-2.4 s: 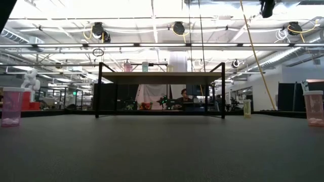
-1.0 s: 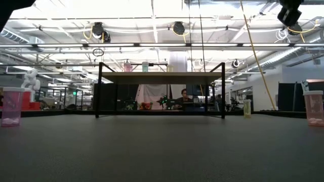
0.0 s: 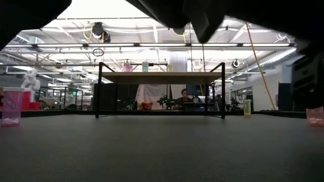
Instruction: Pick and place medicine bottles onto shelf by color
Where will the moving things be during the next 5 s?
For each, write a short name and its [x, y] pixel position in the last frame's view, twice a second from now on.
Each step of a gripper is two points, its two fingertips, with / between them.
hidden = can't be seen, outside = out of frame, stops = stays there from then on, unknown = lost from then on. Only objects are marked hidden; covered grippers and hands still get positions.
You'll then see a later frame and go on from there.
yellow medicine bottle: hidden hidden hidden hidden hidden hidden hidden [282, 12] [197, 19] [175, 40] [171, 55]
left gripper: outside outside outside outside outside outside outside outside outside [122, 20]/[129, 13] [121, 40]/[127, 36]
right gripper: outside outside outside outside outside outside outside outside [195, 11]/[203, 14] [174, 34]/[180, 37] [170, 50]/[175, 51]

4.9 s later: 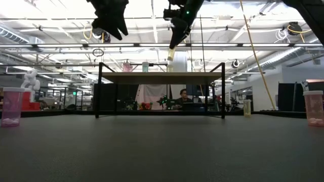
yellow medicine bottle: [172, 53] [171, 64] [170, 65] stops
left gripper: [121, 39]/[127, 35] [122, 44]/[127, 40] [130, 39]/[133, 34] [130, 39]/[134, 33] [130, 39]/[134, 33] [130, 39]/[134, 33] [130, 39]/[134, 33] [130, 39]/[134, 33] [130, 39]/[134, 33] [124, 36]/[128, 30] [109, 30]/[111, 23]
right gripper: [170, 48]/[175, 49] [169, 59]/[174, 59] [168, 60]/[173, 61] [169, 62]/[174, 62] [169, 63]/[173, 63] [169, 63]/[173, 63] [168, 63]/[173, 63] [168, 62]/[173, 62] [170, 49]/[175, 50] [173, 33]/[178, 35] outside

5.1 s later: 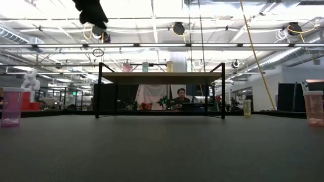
pink-purple medicine bottle: [12, 107] [12, 107] [12, 107] [12, 107] [12, 107] [12, 107] [12, 107] [9, 106] [37, 85] [88, 49] [114, 46]
left gripper: [106, 28]/[108, 21] [99, 22]/[99, 10] [81, 27]/[85, 14] [52, 45]/[57, 27] [12, 84]/[18, 66] [8, 100]/[21, 102] [13, 100]/[25, 102] [15, 97]/[24, 98] [40, 75]/[47, 75] [89, 42]/[94, 40] [115, 41]/[121, 39]

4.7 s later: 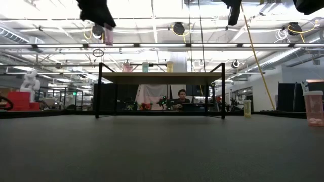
pink-purple medicine bottle: [109, 34] [118, 54] [124, 65] stops
left gripper: [110, 29]/[115, 26] [119, 50]/[124, 47] [124, 61]/[129, 60] [124, 61]/[131, 60] [123, 56]/[130, 53] [119, 42]/[126, 38] [117, 25]/[124, 19] [115, 12]/[121, 5] [112, 5]/[118, 1] outside outside

